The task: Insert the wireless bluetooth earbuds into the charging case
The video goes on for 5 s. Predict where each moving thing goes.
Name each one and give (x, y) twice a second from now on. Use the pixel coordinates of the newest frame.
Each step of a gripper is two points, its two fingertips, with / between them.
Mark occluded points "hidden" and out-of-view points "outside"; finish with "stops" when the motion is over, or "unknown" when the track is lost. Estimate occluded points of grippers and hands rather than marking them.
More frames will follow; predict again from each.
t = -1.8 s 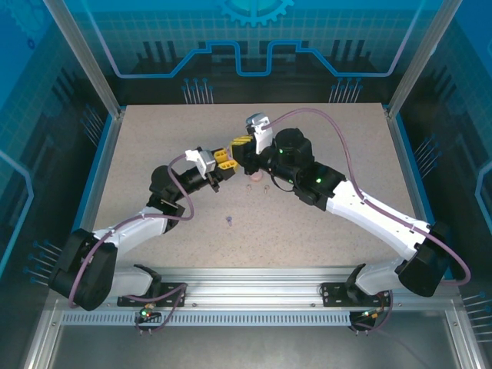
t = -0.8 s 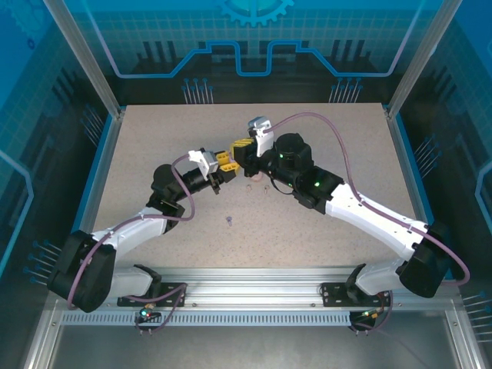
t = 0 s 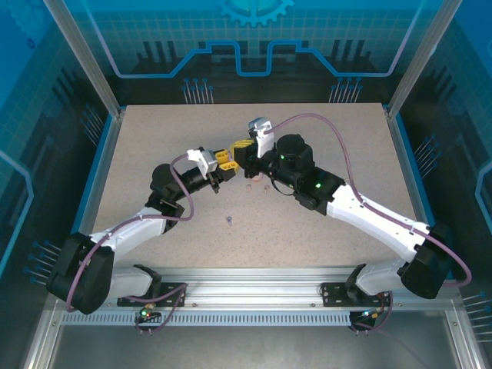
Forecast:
purple charging case: (234, 152) (234, 153) (233, 151) (231, 148) (228, 146) (216, 143) (205, 141) stops
purple earbud: (230, 151) hidden hidden hidden (225, 148) (213, 146) (202, 143) stops
robot's left gripper: (237, 155)/(240, 160) (237, 156)/(240, 161) (237, 157)/(240, 162) (234, 150)/(237, 155) (230, 147)/(233, 152) (221, 149)/(225, 154) (204, 143)/(209, 146) stops
robot's right gripper: (234, 146)/(236, 145) (233, 149)/(234, 148) (231, 155)/(235, 153) (224, 154)/(243, 143) (258, 147)/(278, 142) (256, 188)/(277, 188) (229, 213)/(246, 210) (225, 215)/(240, 211) (227, 217)/(241, 214) (226, 217)/(237, 215) (226, 218)/(235, 216)

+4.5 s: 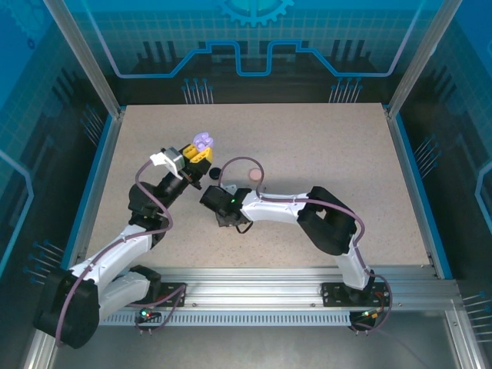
purple charging case: (203, 142) (203, 142) (203, 142) (204, 143) (210, 146) (216, 149) (222, 152) (225, 154) (226, 154) stops
purple earbud: (200, 145) (200, 145) (200, 145) (201, 145) (207, 148) (213, 152) (219, 155) (221, 156) stops
robot's left gripper: (205, 144)/(209, 148) (205, 144)/(209, 148) (205, 144)/(209, 148) (205, 144)/(209, 148) (207, 146)/(211, 150) (216, 151)/(220, 155) (225, 156)/(228, 160) (229, 157)/(232, 161) (229, 157)/(232, 162) stops
robot's right gripper: (226, 217)/(237, 215) (226, 218)/(235, 216) (227, 218)/(233, 216) (229, 217)/(234, 216) (237, 198)/(242, 197) (253, 157)/(257, 156) (238, 143)/(243, 141) (228, 143)/(233, 141) (228, 146)/(232, 144) (228, 146)/(232, 145) (227, 150)/(234, 147)

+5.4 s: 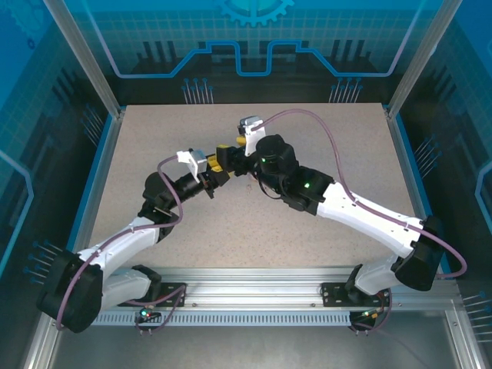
purple charging case: hidden (230, 157) (233, 160) (231, 166) (226, 189) (225, 210) (229, 212) stops
robot's left gripper: (230, 159)/(233, 163) (231, 160)/(234, 164) (234, 162)/(237, 166) (233, 161)/(236, 165) (225, 190)/(228, 191) (223, 215)/(227, 215) (224, 213)/(229, 212) (207, 202)/(222, 200) (197, 172)/(218, 172) (184, 146)/(207, 145) (178, 135)/(201, 132)
robot's right gripper: (220, 147)/(238, 140) (229, 116)/(243, 113) (228, 139)/(232, 138) (252, 150)/(266, 147) (265, 174)/(281, 173) (258, 182)/(276, 182) (259, 181)/(278, 181) (257, 177)/(278, 177) (251, 169)/(273, 169) (245, 168)/(266, 168) (247, 173)/(267, 172)

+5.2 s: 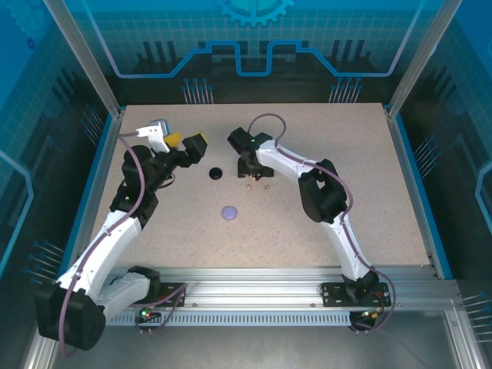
pink charging case: (256, 175) (256, 175) (256, 174) (256, 173) hidden hidden hidden hidden hidden hidden (241, 144)
robot's left gripper: (180, 134)/(202, 133) (179, 131)/(202, 131) (180, 129)/(202, 129) (189, 134)/(210, 136) (205, 149)/(222, 152) (221, 151)/(236, 157) (231, 151)/(243, 157) (239, 149)/(248, 155) (241, 147)/(247, 151) stops
robot's right gripper: (247, 174)/(266, 173) (248, 176)/(263, 176) (248, 176)/(261, 176) (252, 174)/(262, 175) (252, 144)/(264, 147) (249, 141)/(260, 146) (244, 143)/(255, 150) (240, 142)/(250, 149) (241, 143)/(250, 150) (241, 141)/(251, 148) (263, 126)/(281, 138)

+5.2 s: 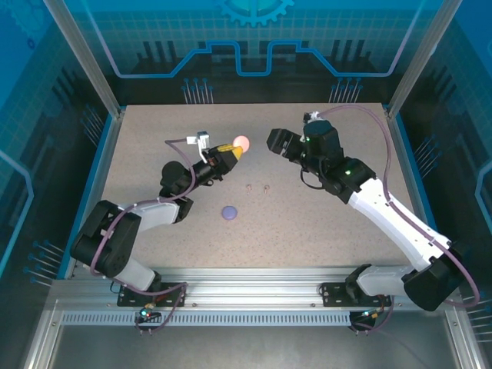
pink charging case: (241, 144) (243, 148) (246, 153) (246, 153) (246, 152) (246, 151) (245, 150) (245, 150) (261, 140) (268, 139) (264, 142)
robot's left gripper: (239, 147)/(240, 148) (243, 152)/(244, 153) (244, 156)/(245, 157) (243, 156)/(244, 157) (243, 155)/(244, 157) (244, 154)/(244, 156) (244, 154)/(244, 156) (243, 152)/(243, 155) (240, 141)/(242, 148) (244, 132)/(249, 142) (250, 140)/(254, 150)
robot's right gripper: (272, 136)/(292, 143) (255, 153)/(272, 146) (249, 154)/(264, 147) (262, 148)/(276, 145) (261, 150)/(269, 146) (253, 153)/(260, 150) (252, 150)/(255, 149) (252, 150)/(252, 149) (269, 140)/(269, 140) (278, 136)/(278, 136) (273, 137)/(273, 137)

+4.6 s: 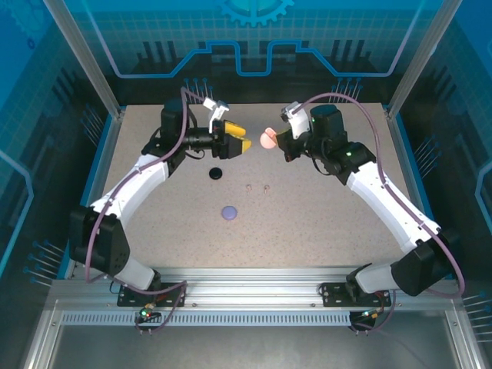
pink charging case: (269, 138) (263, 143) (257, 145) (255, 146) (254, 146) (239, 139) (217, 132) (204, 130) stops
robot's left gripper: (245, 133)/(250, 143) (251, 141)/(254, 151) (254, 146)/(256, 154) (255, 149)/(256, 154) (256, 151)/(256, 153) (242, 147)/(244, 148) (219, 133)/(222, 135) (206, 134)/(209, 136) stops
robot's right gripper: (278, 136)/(278, 136) (272, 139)/(272, 139) (265, 142)/(265, 142) (262, 143)/(262, 143) (262, 142)/(262, 142) (266, 139)/(279, 130) (254, 159)/(268, 155) (243, 179)/(255, 176) (243, 182)/(252, 180) (245, 186)/(253, 184) (245, 186)/(252, 185)

